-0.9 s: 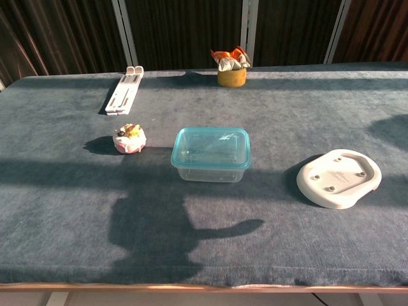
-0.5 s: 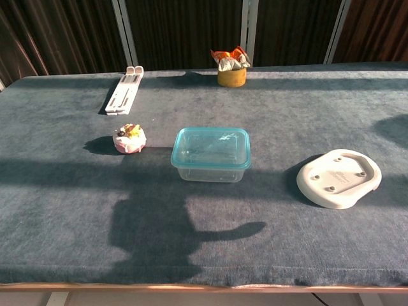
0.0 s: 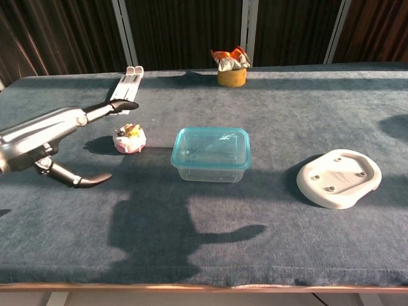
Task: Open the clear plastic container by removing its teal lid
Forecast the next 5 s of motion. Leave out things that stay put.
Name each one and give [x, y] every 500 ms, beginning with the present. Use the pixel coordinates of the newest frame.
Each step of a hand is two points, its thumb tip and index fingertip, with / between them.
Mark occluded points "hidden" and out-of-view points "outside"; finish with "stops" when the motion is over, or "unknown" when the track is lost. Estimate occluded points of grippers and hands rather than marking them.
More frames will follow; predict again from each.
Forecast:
teal plastic lid: [211, 147] [211, 147] [214, 146] [216, 144] [224, 150] [237, 163] [243, 173] [239, 176] [238, 175] stops
clear plastic container: [211, 157] [211, 157] [214, 155] [216, 154] [224, 160] [236, 173] [241, 183] [237, 185] [236, 184] stops
left robot hand: [112, 175]/[139, 106] [173, 175]/[198, 118] [192, 171]/[214, 118] [203, 170]/[224, 121] [211, 177]/[232, 124] [222, 192]/[247, 132] [227, 202]/[254, 140] [223, 204]/[250, 143] [222, 203]/[248, 142] stops
right robot hand: outside outside outside outside outside [368, 202]/[323, 139] [335, 206]/[303, 160] [295, 213]/[279, 182] [280, 211]/[273, 189] [272, 207]/[269, 188] [269, 203]/[266, 184]

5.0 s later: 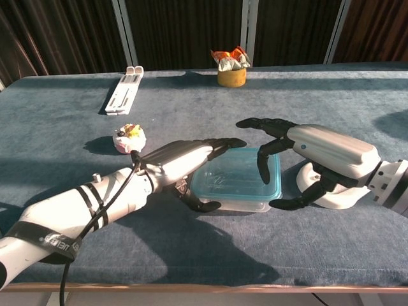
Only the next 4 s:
teal plastic lid: [237, 173] [235, 171] [237, 171] [239, 168] [247, 152] [282, 129] [316, 125] [314, 138] [312, 152]
clear plastic container: [235, 183] [233, 182] [234, 189] [236, 189] [244, 188] [253, 198] stops
left robot hand: [221, 204]/[246, 144] [218, 205]/[244, 145] [217, 212]/[247, 149] [218, 212]/[250, 147] [214, 195]/[244, 130] [178, 170]/[203, 105] [136, 152]/[157, 88] outside outside
right robot hand: [269, 203]/[266, 184] [267, 192]/[265, 171] [266, 183]/[262, 165] [265, 178]/[261, 163] [267, 164]/[271, 155] [292, 137]/[305, 132] [326, 126]/[337, 121] outside outside

